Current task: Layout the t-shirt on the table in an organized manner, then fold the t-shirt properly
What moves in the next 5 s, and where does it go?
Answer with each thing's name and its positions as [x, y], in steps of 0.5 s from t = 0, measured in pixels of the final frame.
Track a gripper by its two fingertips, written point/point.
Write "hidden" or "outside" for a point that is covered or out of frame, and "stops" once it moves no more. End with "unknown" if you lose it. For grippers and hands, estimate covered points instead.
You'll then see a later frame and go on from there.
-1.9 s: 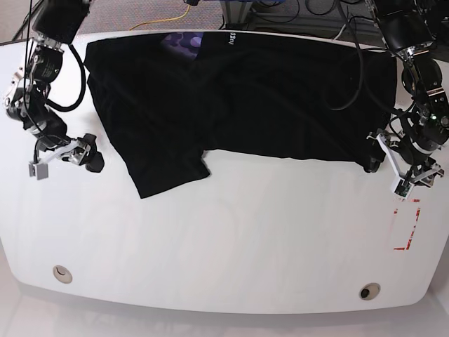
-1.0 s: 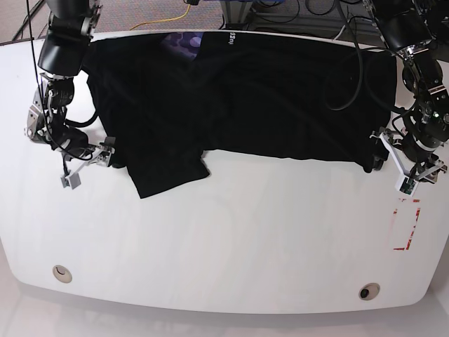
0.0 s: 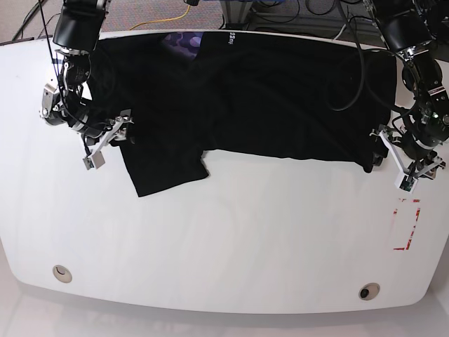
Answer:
robot's left gripper: [402, 179]/[376, 168] [402, 178]/[375, 167] [404, 168]/[376, 158] [398, 173]/[365, 162] [382, 172]/[350, 160] [377, 165]/[352, 157] [366, 163]/[358, 160] [364, 162]/[363, 162] [372, 168]/[371, 168] [377, 160]/[376, 159] [384, 144]/[383, 144]
robot's right gripper: [141, 143]/[124, 145] [131, 149]/[130, 150] [130, 153]/[129, 153] [131, 152]/[130, 152] [131, 152]/[130, 152] [131, 152]/[130, 152] [131, 152]/[130, 152] [129, 154]/[128, 154] [125, 160]/[124, 160] [106, 156]/[105, 156] [111, 127]/[110, 127]

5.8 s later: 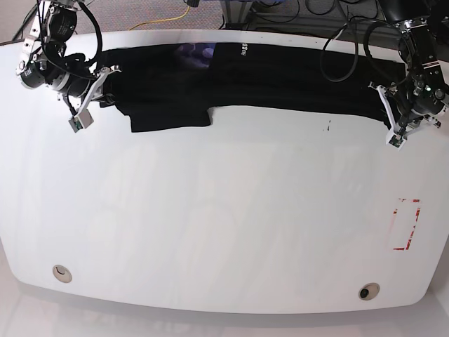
black t-shirt: [241, 82] [240, 82] [239, 81] [238, 81] [238, 81] [238, 81] [238, 81] [238, 83] [238, 100] [230, 124] [228, 127]
robot's left gripper: [392, 121]/[385, 117] [402, 122]/[381, 109] [403, 122]/[373, 101] [414, 148]/[382, 130] [414, 149]/[382, 130] [401, 119]/[393, 114] [388, 100]/[388, 99] [376, 88]/[375, 88] [369, 110]/[368, 110] [355, 137]/[355, 137] [362, 149]/[361, 149]
robot's right gripper: [119, 101]/[118, 102] [130, 93]/[105, 100] [128, 97]/[99, 104] [125, 125]/[96, 134] [149, 124]/[122, 136] [155, 111]/[154, 111] [154, 96]/[153, 96] [149, 86]/[148, 86] [141, 102]/[141, 102] [127, 125]/[126, 126] [125, 128]/[124, 128]

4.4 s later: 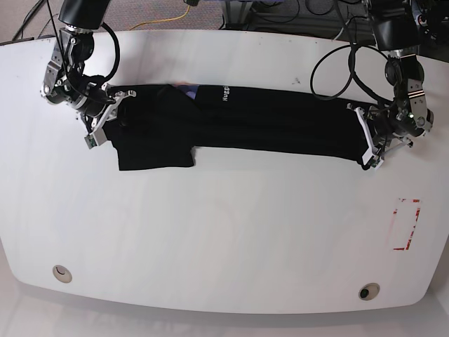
black t-shirt: [231, 124] [228, 127] [229, 127] [229, 127] [229, 127] [229, 128] [230, 129] [231, 129] [230, 123] [231, 114] [231, 114]
robot's left gripper: [357, 134]/[357, 134] [360, 140]/[360, 140] [382, 178]/[360, 165] [376, 173]/[352, 161] [363, 166]/[347, 159] [352, 167]/[346, 165] [353, 174]/[352, 173] [357, 165]/[356, 165] [370, 146]/[369, 145] [388, 135]/[372, 123] [406, 150]/[388, 138]

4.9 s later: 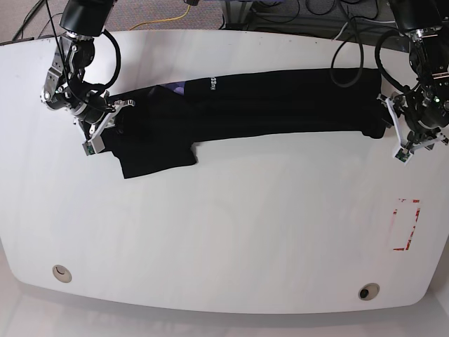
robot's left gripper: [404, 142]/[386, 130] [401, 160]/[383, 148] [379, 144]/[362, 136] [367, 140]/[352, 134] [359, 144]/[358, 143] [366, 159]/[364, 158] [367, 144]/[365, 143] [373, 132]/[371, 131] [369, 117]/[361, 109] [378, 114]/[358, 94] [384, 138]/[361, 114]

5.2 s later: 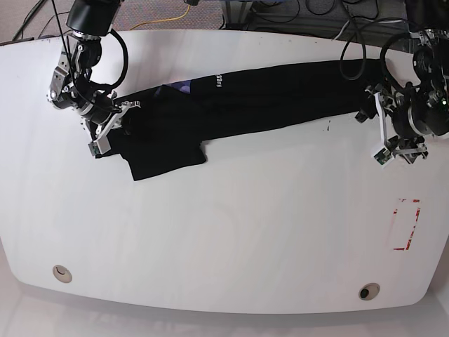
black t-shirt: [234, 109] [234, 109] [234, 109] [234, 113] [235, 117] [236, 123] [234, 127] [231, 127] stops
robot's left gripper: [378, 148]/[356, 124] [375, 149]/[352, 128] [357, 111]/[357, 111] [369, 99]/[369, 98] [370, 98]/[370, 98] [369, 125]/[369, 125] [363, 134]/[363, 134] stops
robot's right gripper: [136, 130]/[135, 130] [136, 131]/[135, 131] [135, 131]/[135, 131] [135, 131]/[135, 131] [136, 132]/[135, 132] [135, 131]/[135, 132] [132, 131]/[131, 131] [123, 171]/[97, 171] [128, 176]/[105, 171] [134, 178]/[113, 174] [147, 180]/[128, 176]

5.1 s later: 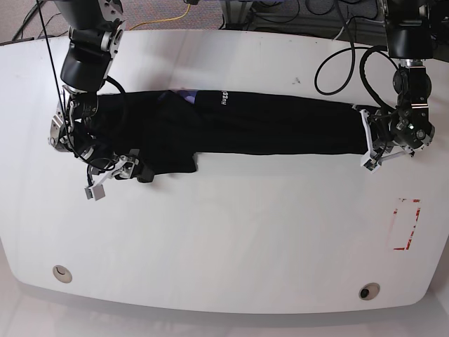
robot's left gripper: [362, 134]/[361, 134] [362, 134]/[361, 134] [362, 134]/[362, 134] [362, 134]/[361, 134] [362, 134]/[362, 134] [362, 133]/[361, 133] [361, 132]/[360, 132] [361, 132]/[360, 132] [361, 133]/[361, 133] [360, 131]/[360, 131] [383, 155]/[360, 139]
robot's right gripper: [149, 180]/[129, 176] [152, 172]/[147, 171] [144, 175]/[143, 175] [138, 176]/[137, 176] [151, 133]/[150, 133] [156, 119]/[141, 125] [144, 119]/[113, 132] [153, 121]/[141, 127] [170, 125]/[169, 125] [171, 119]/[170, 120] [171, 119]/[171, 119]

